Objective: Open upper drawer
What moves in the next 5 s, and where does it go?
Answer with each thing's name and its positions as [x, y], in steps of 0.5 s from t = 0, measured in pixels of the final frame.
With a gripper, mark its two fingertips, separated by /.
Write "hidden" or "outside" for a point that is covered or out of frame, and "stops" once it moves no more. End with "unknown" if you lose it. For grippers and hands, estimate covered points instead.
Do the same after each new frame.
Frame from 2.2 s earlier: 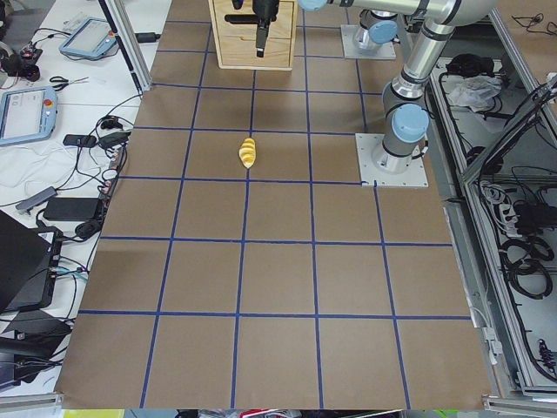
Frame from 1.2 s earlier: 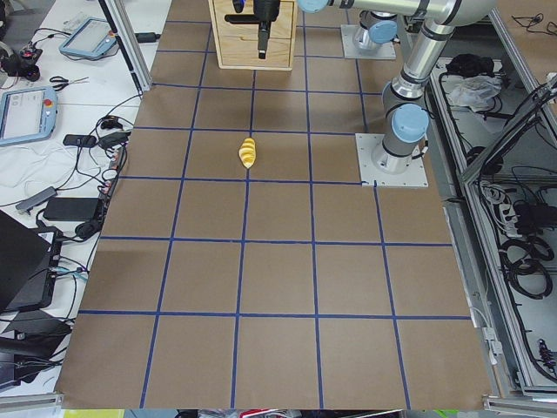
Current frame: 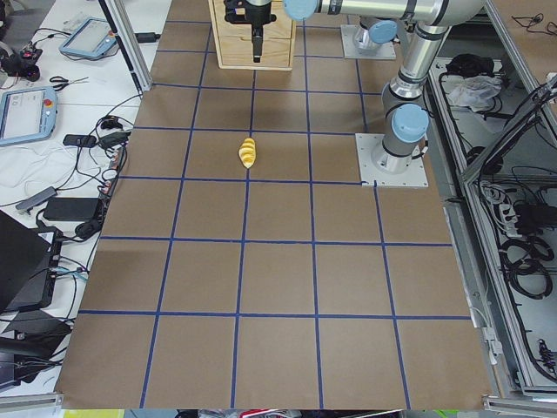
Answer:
robot's left gripper: [257, 63]/[257, 45] [246, 54]/[246, 34] [250, 38]/[249, 17] [252, 37]/[250, 16] [253, 40]/[251, 19] [254, 42]/[252, 21] [254, 43]/[252, 23] [252, 44]/[251, 24] [250, 45]/[250, 26] [250, 48]/[250, 28] [246, 53]/[247, 34]

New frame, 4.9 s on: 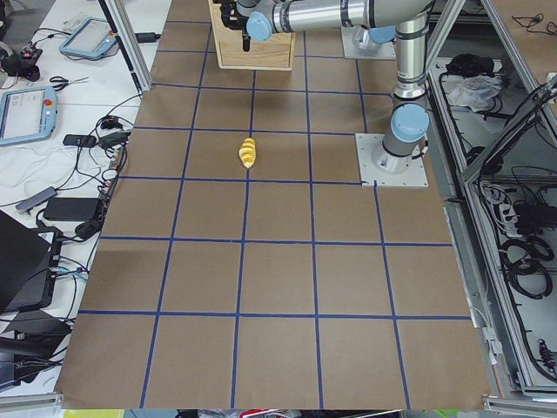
wooden drawer with black handle: [252, 18] [252, 21] [252, 25] [252, 28] [252, 30] [252, 33] [252, 35] stops
robot's left gripper: [247, 52]/[248, 33] [244, 56]/[244, 37] [244, 59]/[244, 39] [246, 63]/[246, 43] [246, 65]/[246, 45] [246, 69]/[246, 48] [246, 73]/[246, 52] [246, 76]/[246, 55] [246, 76]/[245, 55] [246, 71]/[245, 50] [255, 56]/[254, 38]

